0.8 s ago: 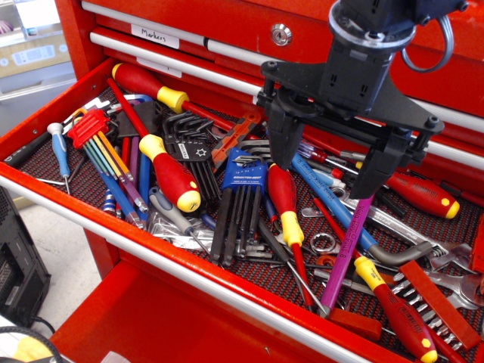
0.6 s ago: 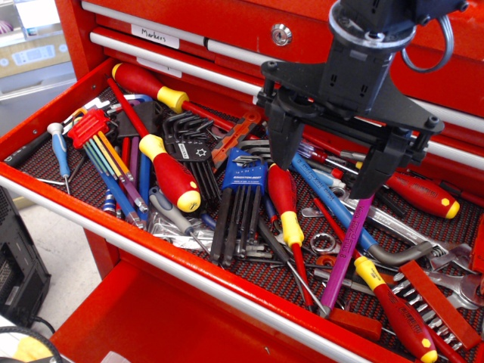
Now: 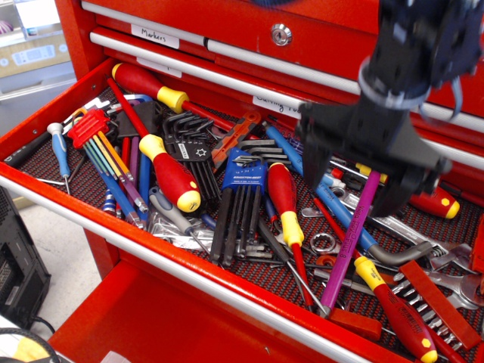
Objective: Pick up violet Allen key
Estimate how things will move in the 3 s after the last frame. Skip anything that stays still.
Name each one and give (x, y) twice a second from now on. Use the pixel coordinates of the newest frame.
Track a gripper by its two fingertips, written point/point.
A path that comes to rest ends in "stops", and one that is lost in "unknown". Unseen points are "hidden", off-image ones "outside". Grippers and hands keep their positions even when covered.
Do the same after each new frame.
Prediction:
violet Allen key: (352, 236) (351, 236) (351, 236) (350, 236) (348, 223) (346, 207) (344, 190)
black robot gripper: (311, 189)/(377, 218) (310, 219)/(367, 246) (316, 226)/(365, 248) (322, 234)/(363, 251) (325, 221)/(361, 236) (328, 203)/(360, 216) (332, 185)/(359, 196)

